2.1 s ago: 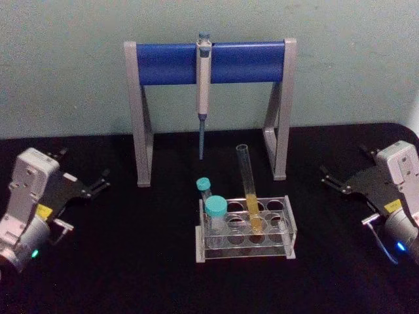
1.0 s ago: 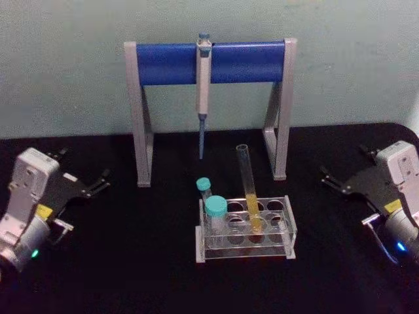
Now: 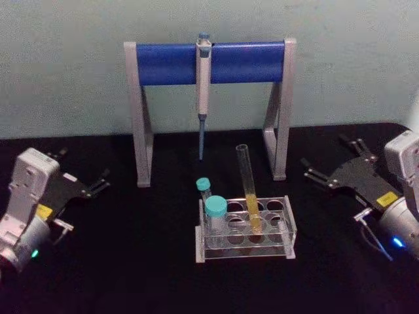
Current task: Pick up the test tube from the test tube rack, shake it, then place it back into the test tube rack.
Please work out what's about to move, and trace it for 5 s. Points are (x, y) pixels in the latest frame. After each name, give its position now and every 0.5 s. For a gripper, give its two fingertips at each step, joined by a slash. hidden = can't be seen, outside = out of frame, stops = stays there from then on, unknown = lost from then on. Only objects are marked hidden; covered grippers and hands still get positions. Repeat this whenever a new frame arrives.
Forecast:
glass test tube with yellow liquid: (249, 190) (249, 190) (249, 190) (249, 190) (249, 190) (249, 190) (249, 190) (249, 190) (250, 189) (251, 187) (253, 179)
robot's right gripper: (304, 160)/(340, 137) (270, 163)/(302, 136) (240, 173)/(269, 145) (230, 178)/(258, 151) (231, 177)/(259, 151) (233, 177)/(261, 152) (233, 177)/(260, 152) (238, 171)/(254, 157) (244, 167)/(251, 161) (244, 167)/(251, 161) (247, 158)/(254, 152)

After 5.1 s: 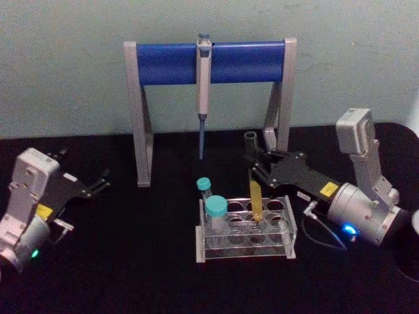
glass test tube with yellow liquid: (254, 177) (263, 149) (269, 135) (264, 145) (272, 149) (273, 137) (258, 141) (277, 151) (273, 140) (275, 140) (280, 144)
robot's right gripper: (249, 156)/(255, 149) (264, 126)/(271, 120) (273, 112)/(281, 107) (259, 125)/(266, 119) (272, 134)/(279, 127) (275, 111)/(284, 105) (256, 120)/(263, 113) (275, 136)/(282, 128) (274, 118)/(282, 111) (251, 127)/(257, 120) (268, 141)/(275, 134)

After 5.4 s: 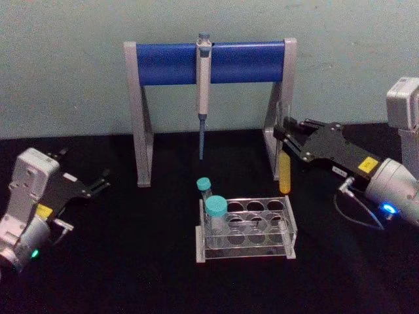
glass test tube with yellow liquid: (283, 147) (269, 151) (259, 156) (264, 164) (263, 168) (260, 171) (258, 175) (255, 178) (254, 183) (253, 187) (252, 189)
robot's right gripper: (279, 126)/(287, 119) (264, 116)/(271, 110) (260, 135)/(266, 128) (261, 143)/(268, 136) (260, 146)/(266, 140) (257, 146)/(263, 140) (254, 151)/(260, 145) (252, 157)/(258, 151) (249, 162)/(255, 156) (248, 167)/(254, 161) (247, 170)/(253, 164)

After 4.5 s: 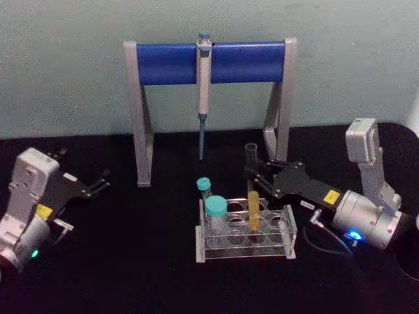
robot's right gripper: (248, 167)/(254, 161) (247, 170)/(253, 164) (247, 173)/(253, 166) (248, 173)/(253, 166) (246, 174)/(254, 165) (240, 180)/(259, 158) (238, 182)/(262, 155) (278, 132)/(316, 109) (305, 152)/(346, 134) (304, 162)/(343, 145) (304, 161)/(343, 144)

